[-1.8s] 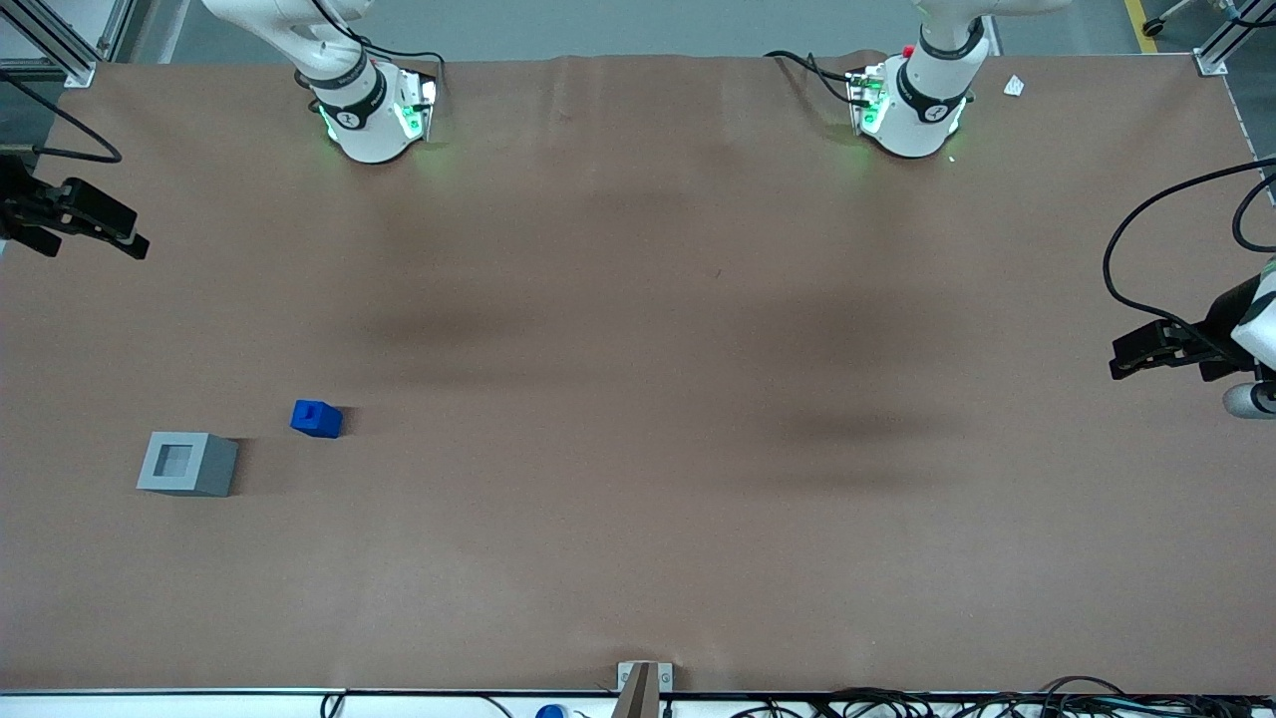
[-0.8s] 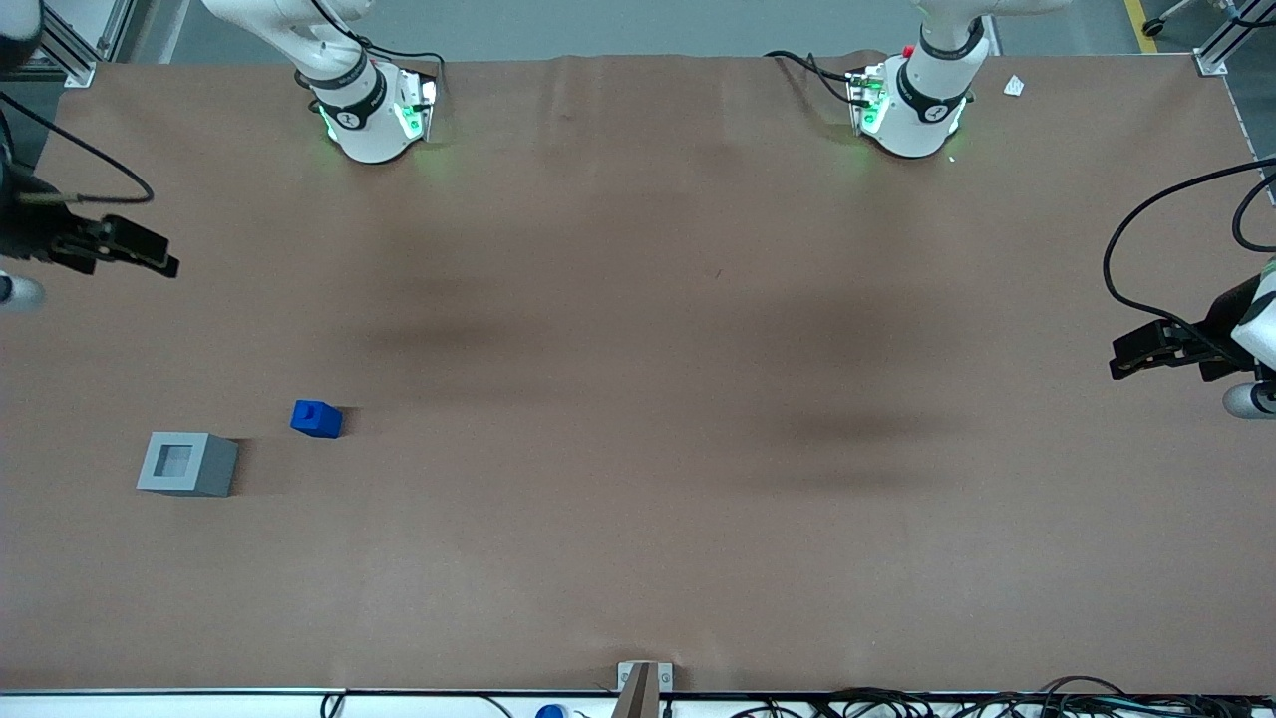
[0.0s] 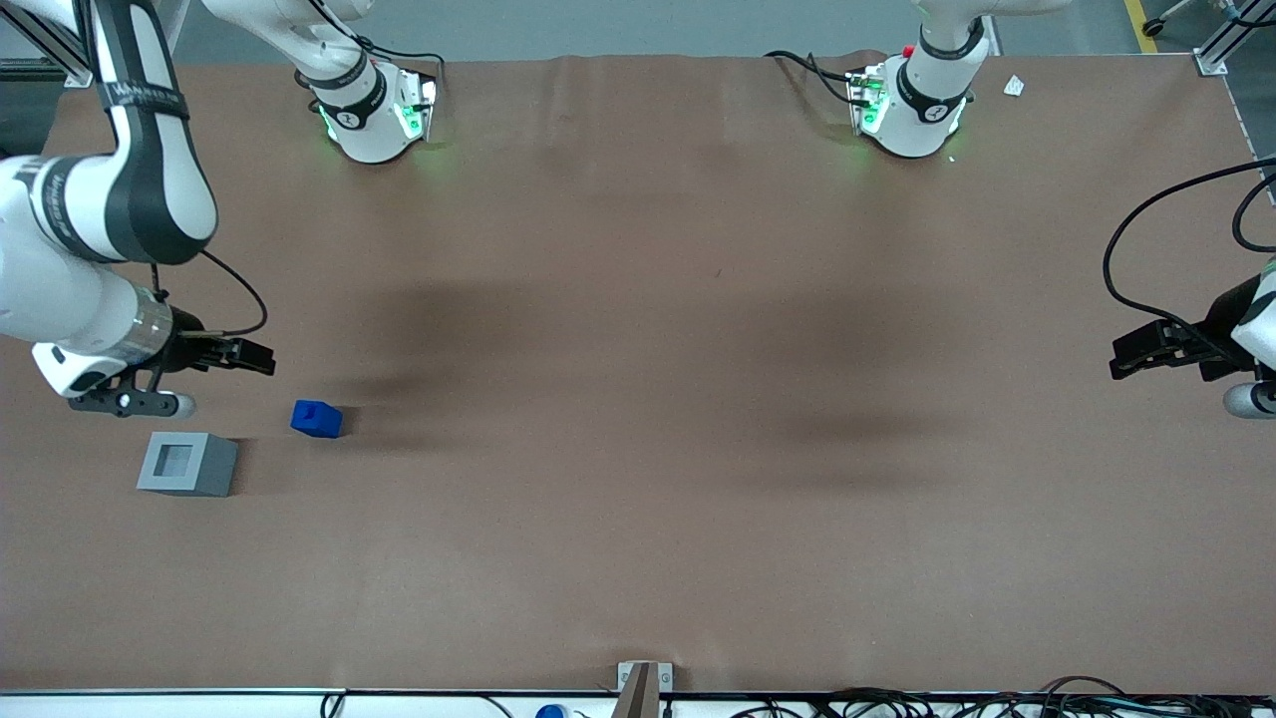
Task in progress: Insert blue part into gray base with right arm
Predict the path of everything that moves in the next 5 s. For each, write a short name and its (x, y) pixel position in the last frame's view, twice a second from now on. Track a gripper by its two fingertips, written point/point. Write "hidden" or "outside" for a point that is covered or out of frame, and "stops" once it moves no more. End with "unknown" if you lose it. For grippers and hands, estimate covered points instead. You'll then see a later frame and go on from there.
blue part: (317, 419) (317, 419) (317, 419) (317, 419) (317, 419) (312, 418) (282, 417) (215, 418) (151, 415) (131, 436) (145, 446)
gripper: (209, 364)/(269, 367) (238, 399)/(295, 402) (261, 413)/(315, 416) (278, 416)/(327, 418) (290, 417)/(332, 419) (300, 418)/(328, 419) (260, 412)/(291, 413) (192, 417)/(226, 417) (124, 415)/(159, 413) (106, 436)/(140, 436) (123, 446)/(155, 446)

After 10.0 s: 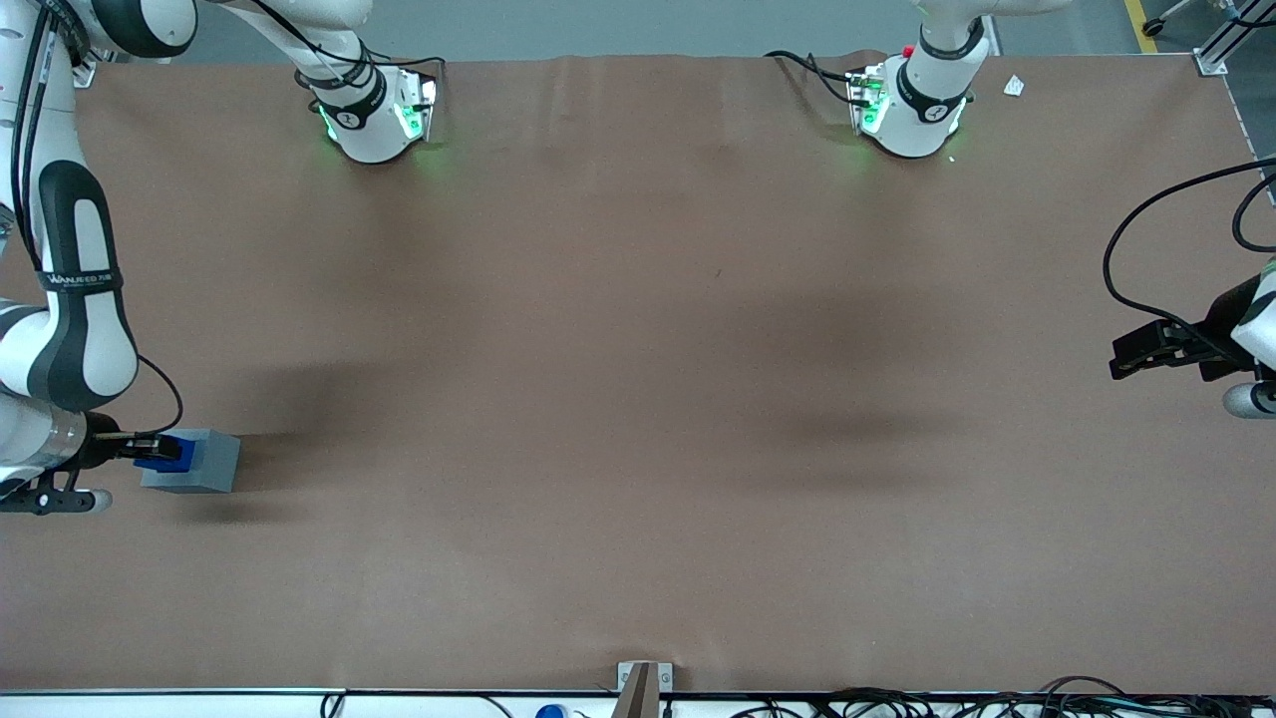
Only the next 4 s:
gripper: (146, 454)/(178, 454) (119, 459)/(178, 459) (76, 449)/(140, 448) (49, 376)/(120, 374) (54, 292)/(134, 287) (74, 253)/(152, 247) (52, 243)/(135, 237) (56, 251)/(138, 245) unknown

